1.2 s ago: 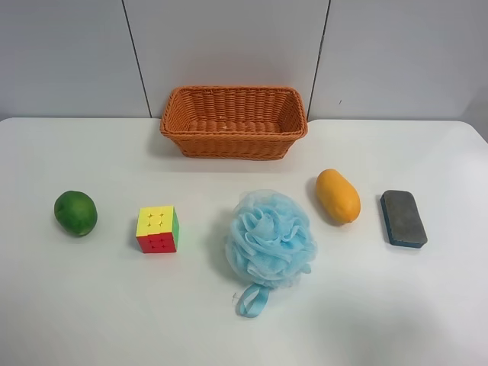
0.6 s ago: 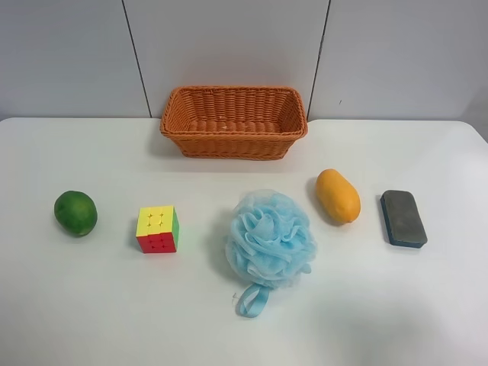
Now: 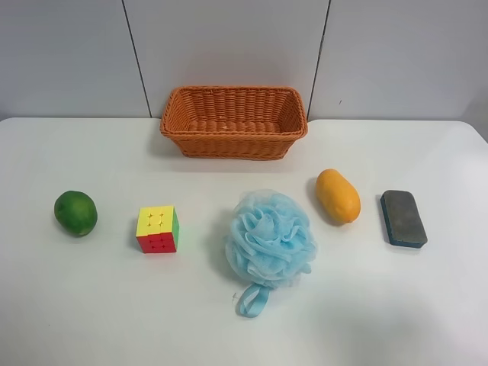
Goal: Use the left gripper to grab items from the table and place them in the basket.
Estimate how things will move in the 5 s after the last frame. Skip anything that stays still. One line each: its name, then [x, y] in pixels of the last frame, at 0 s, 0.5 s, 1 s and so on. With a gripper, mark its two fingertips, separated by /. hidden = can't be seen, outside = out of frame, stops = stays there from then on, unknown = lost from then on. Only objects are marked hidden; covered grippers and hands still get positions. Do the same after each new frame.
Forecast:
Rubik's cube: [158, 230] [158, 230] [158, 230] [158, 230] [158, 230] [159, 227] [161, 174] [163, 121] [182, 98] [218, 107] [225, 126]
black left gripper: outside outside [62, 190]/[127, 185] [114, 221]/[183, 213] [129, 230]/[186, 225] [137, 231]/[181, 232] [139, 176]/[184, 180] [140, 122]/[186, 128] [161, 96]/[203, 104] [201, 103]/[235, 110] [201, 122]/[243, 121]

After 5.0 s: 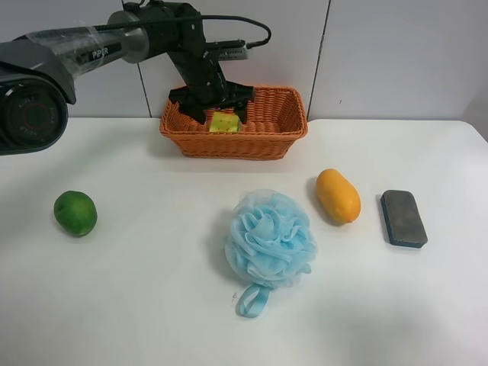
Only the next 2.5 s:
black left gripper: [203, 124]/[244, 123] [182, 109]/[233, 107] outside outside outside outside

